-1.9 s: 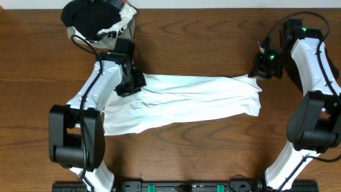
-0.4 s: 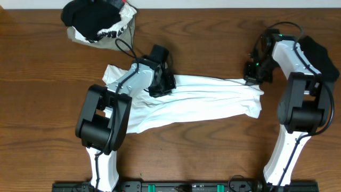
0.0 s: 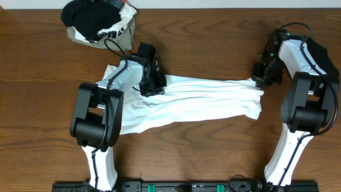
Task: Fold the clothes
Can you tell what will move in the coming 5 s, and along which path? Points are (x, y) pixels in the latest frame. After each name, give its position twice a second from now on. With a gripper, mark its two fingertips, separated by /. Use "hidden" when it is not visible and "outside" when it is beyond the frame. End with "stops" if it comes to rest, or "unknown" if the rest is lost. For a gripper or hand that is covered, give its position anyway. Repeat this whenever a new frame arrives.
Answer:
white garment: (174, 100) (167, 101) (167, 101) (167, 101) (167, 101) (167, 101) (168, 101) (188, 99) (192, 98) (187, 99) (187, 98)
robot's left gripper: (163, 92)/(163, 92) (153, 91)/(157, 90) (140, 91)/(163, 85) stops
robot's right gripper: (259, 86)/(260, 86) (265, 74)/(288, 82) (248, 81)/(269, 89) (242, 90)/(262, 98) (237, 93)/(252, 101) (239, 98)/(243, 101) (243, 96)/(243, 96) (271, 87)/(271, 87) (265, 85)/(265, 85) (236, 86)/(239, 86) (219, 88)/(243, 86)

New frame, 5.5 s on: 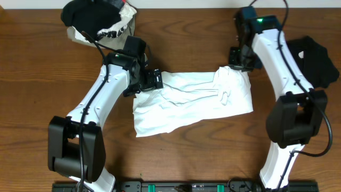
white garment: (188, 98) (188, 98) (183, 99) (182, 99) (182, 99) (182, 99) (182, 99) (182, 99) (182, 99) (180, 100) (177, 100)
robot's right gripper: (239, 70)/(241, 70) (236, 88)/(236, 88) (225, 104)/(225, 104) (236, 79)/(236, 79) (237, 80)/(237, 80) (234, 84)/(234, 84) (245, 71)/(266, 77) (235, 87)/(256, 92) (229, 91)/(248, 95) (225, 88)/(242, 92) (228, 93)/(234, 95)

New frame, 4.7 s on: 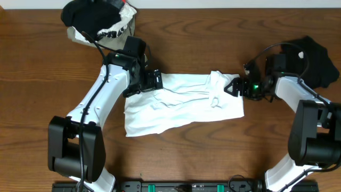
white garment: (180, 100) (176, 100) (179, 101) (199, 100) (198, 100) (190, 100) (180, 101) (172, 102) stops
robot's right gripper: (225, 90)/(238, 93) (230, 94)/(233, 95) (235, 95)/(235, 95) (261, 92)/(261, 92) (243, 90)/(243, 90) (221, 93)/(222, 93) (209, 93)/(210, 93) (187, 100)/(202, 97) (183, 89)/(201, 87) (224, 78)/(224, 78) (205, 90)/(205, 90)

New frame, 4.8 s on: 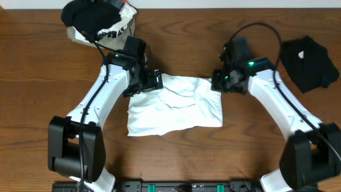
robot's right gripper: (214, 87)/(214, 87) (190, 91)/(190, 91) (190, 94)/(190, 94) (203, 84)/(203, 84) (195, 108)/(195, 108) (187, 114)/(188, 114) (182, 114)/(183, 114) (190, 92)/(191, 92) (187, 91)/(189, 92) (187, 91)/(188, 92) (186, 77)/(186, 77)

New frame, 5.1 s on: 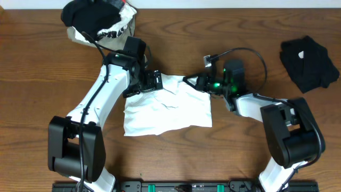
white garment: (166, 102) (166, 102) (166, 102) (166, 102) (166, 102) (166, 102) (166, 102) (166, 102) (166, 102) (158, 103) (151, 105)
robot's left gripper: (137, 92)/(161, 87) (137, 92)/(161, 87) (137, 93)/(161, 88) (116, 92)/(139, 85) (120, 105)/(138, 95) (126, 107)/(143, 97) (132, 104)/(146, 93) (138, 103)/(146, 96) (142, 102)/(142, 102) (136, 104)/(136, 104) (122, 103)/(123, 103)
robot's right gripper: (184, 79)/(184, 79) (184, 86)/(184, 86) (192, 71)/(193, 71) (222, 90)/(234, 98) (228, 98)/(244, 106) (242, 92)/(266, 99) (243, 96)/(268, 102) stops

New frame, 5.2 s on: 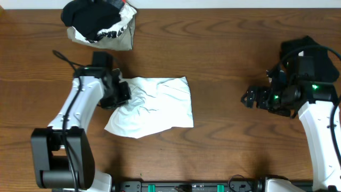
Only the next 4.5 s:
white garment: (150, 106) (149, 106) (147, 106) (145, 106) (147, 106) (150, 106) (138, 108) (138, 110) (150, 111) (153, 109)
robot's left gripper: (128, 103)/(128, 103) (123, 103)/(132, 100) (101, 110)/(120, 98) (112, 113)/(128, 101) (122, 107)/(130, 101) (129, 107)/(129, 107) (108, 108)/(109, 108) (131, 100)/(131, 100) (150, 102)/(150, 102) (147, 98)/(148, 98)
robot's right gripper: (242, 99)/(267, 105) (238, 100)/(263, 106) (238, 102)/(262, 107) (238, 103)/(263, 108) (238, 103)/(262, 109) (238, 103)/(263, 108) (237, 100)/(262, 105) (237, 99)/(262, 104) (235, 100)/(260, 104) (212, 105)/(222, 106)

